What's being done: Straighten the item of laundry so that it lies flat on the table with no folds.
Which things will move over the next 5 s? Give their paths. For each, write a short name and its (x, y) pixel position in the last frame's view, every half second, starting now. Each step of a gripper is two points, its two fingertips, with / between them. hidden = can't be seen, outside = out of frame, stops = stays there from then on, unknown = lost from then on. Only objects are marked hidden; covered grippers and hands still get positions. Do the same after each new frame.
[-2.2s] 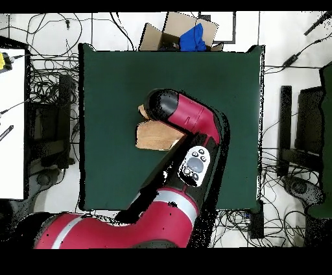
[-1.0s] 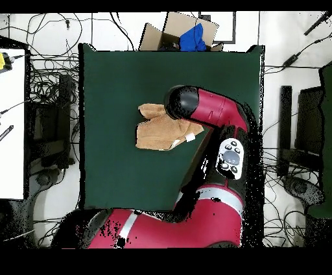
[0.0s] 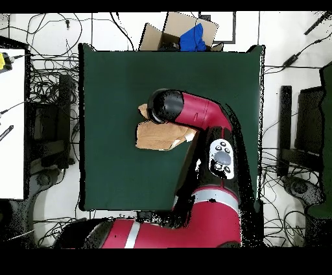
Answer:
tan towel: (167, 126) (167, 126) (167, 127) (168, 128) (168, 128) (168, 128) (168, 127) (168, 125) (168, 121) (167, 119) (164, 121)
gripper: (167, 105)/(173, 113) (163, 112)/(169, 120) (164, 118)/(171, 125) (165, 118)/(171, 125) (168, 121)/(169, 121) (168, 121)/(169, 121) (169, 121)/(169, 121) (169, 120)/(169, 120) (171, 120)/(171, 120) (170, 124)/(170, 124) (167, 127)/(167, 127)

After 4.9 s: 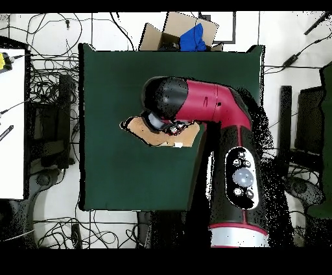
tan towel: (164, 120) (161, 124) (154, 122) (152, 121) (158, 119) (170, 112) stops
gripper: (167, 126)/(167, 126) (165, 128)/(165, 128) (155, 126)/(155, 126) (154, 125)/(154, 125) (160, 123)/(160, 124) (174, 113)/(174, 113) (175, 104)/(185, 113) (176, 103)/(185, 112) (176, 103)/(185, 112) (176, 91)/(184, 100) (170, 93)/(177, 100)

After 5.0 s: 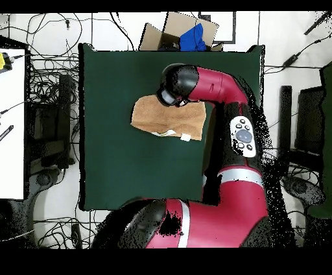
tan towel: (172, 109) (172, 110) (170, 108) (169, 106) (168, 106) (168, 106) (168, 104) (166, 102) (164, 99) (161, 100) (159, 103)
gripper: (170, 93)/(177, 100) (158, 103)/(166, 110) (154, 100)/(161, 107) (154, 97)/(161, 103) (158, 99)/(158, 99) (158, 99)/(158, 99) (159, 99)/(159, 99) (160, 98)/(160, 98) (162, 94)/(162, 94) (162, 97)/(162, 97) (160, 98)/(160, 98)

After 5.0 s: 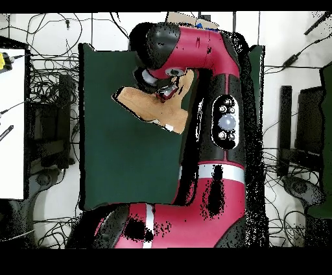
tan towel: (159, 103) (156, 101) (154, 93) (153, 91) (164, 95) (176, 97) (181, 102) stops
gripper: (159, 98)/(159, 98) (158, 95)/(158, 95) (157, 88)/(157, 88) (157, 87)/(157, 87) (171, 93)/(171, 93) (184, 92)/(192, 101) (181, 96)/(191, 106) (178, 96)/(187, 105) (172, 94)/(180, 103) (159, 97)/(167, 104) (158, 97)/(165, 103)

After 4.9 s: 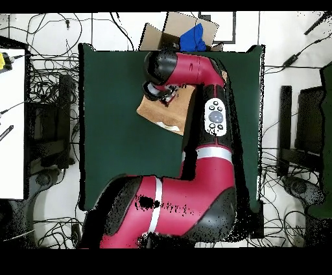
gripper: (157, 97)/(165, 103) (158, 97)/(166, 103) (160, 93)/(167, 99) (160, 93)/(167, 99) (160, 92)/(167, 98) stops

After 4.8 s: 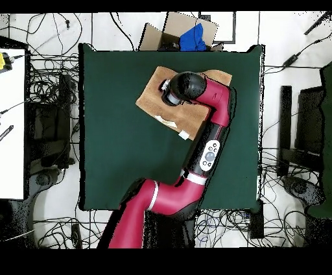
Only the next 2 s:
gripper: (160, 90)/(167, 96) (160, 91)/(167, 96) (159, 91)/(167, 96) (158, 91)/(167, 95) (158, 86)/(167, 89)

